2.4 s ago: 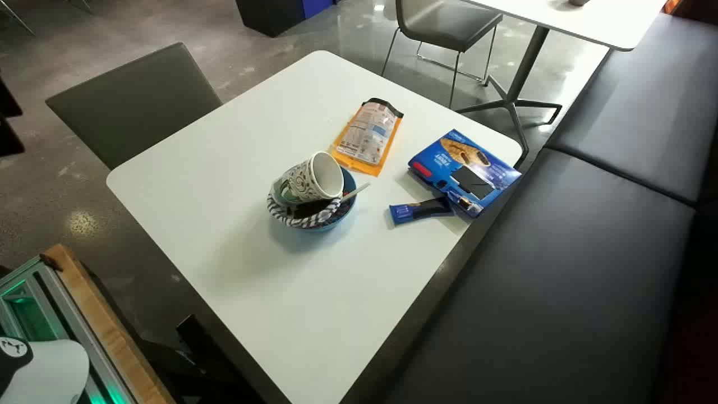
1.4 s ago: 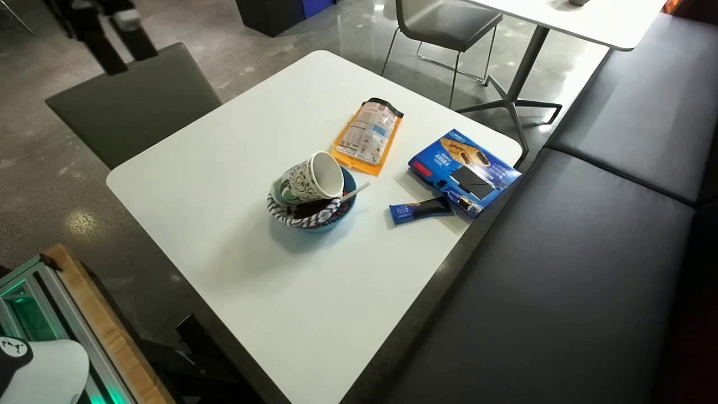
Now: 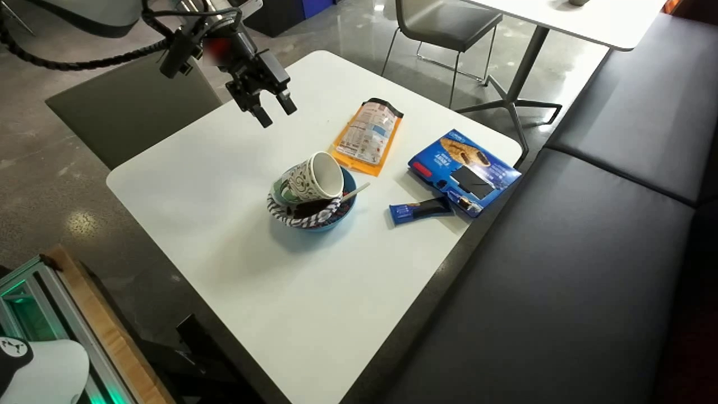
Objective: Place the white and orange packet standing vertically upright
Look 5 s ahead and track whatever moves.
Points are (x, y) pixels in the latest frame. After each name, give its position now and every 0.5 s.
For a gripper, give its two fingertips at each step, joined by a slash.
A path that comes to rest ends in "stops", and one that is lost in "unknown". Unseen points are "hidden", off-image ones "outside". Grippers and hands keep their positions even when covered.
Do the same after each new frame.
white and orange packet: (367, 136) (367, 136) (367, 136) (367, 136) (367, 134) (366, 132) (366, 129) (351, 102) (334, 82) (325, 85) (332, 82)
gripper: (294, 112)/(271, 125) (306, 108)/(287, 123) (319, 128)/(302, 140) (334, 132)/(317, 146) (347, 135)/(334, 148) (348, 143)/(345, 147) (345, 127)/(345, 127) (328, 77)/(328, 77) (309, 40)/(309, 40) stops

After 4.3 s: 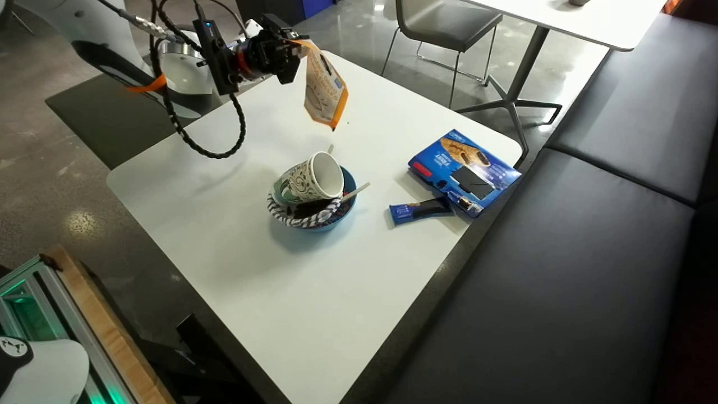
white and orange packet: (323, 86) (330, 83) (336, 86) (342, 98) (348, 94) (347, 90) (345, 86) (340, 83) (336, 85) (328, 85) (323, 85)
gripper: (306, 36)/(306, 36) (307, 36)/(307, 36) (311, 46)/(311, 47) (325, 62)/(325, 62) (330, 59)/(330, 60) (327, 59)/(327, 59) (323, 58)/(323, 58) (320, 50)/(320, 50) (319, 53)/(319, 53) (307, 47)/(311, 53) (293, 38)/(305, 55)

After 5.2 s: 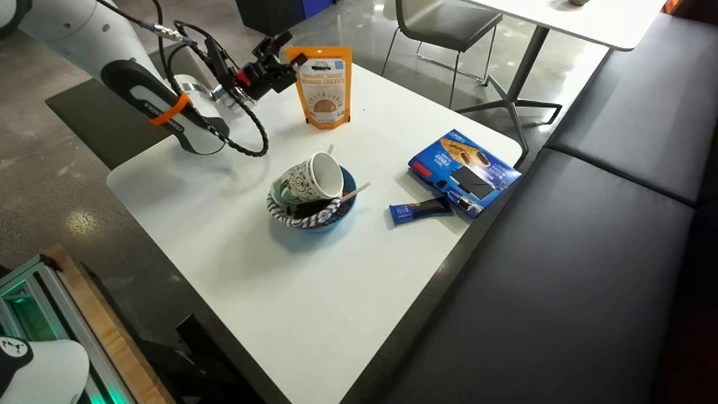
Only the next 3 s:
gripper: (289, 32)/(303, 52) (267, 1)/(283, 23) outside/(265, 2) outside outside outside/(268, 0) outside/(266, 9)

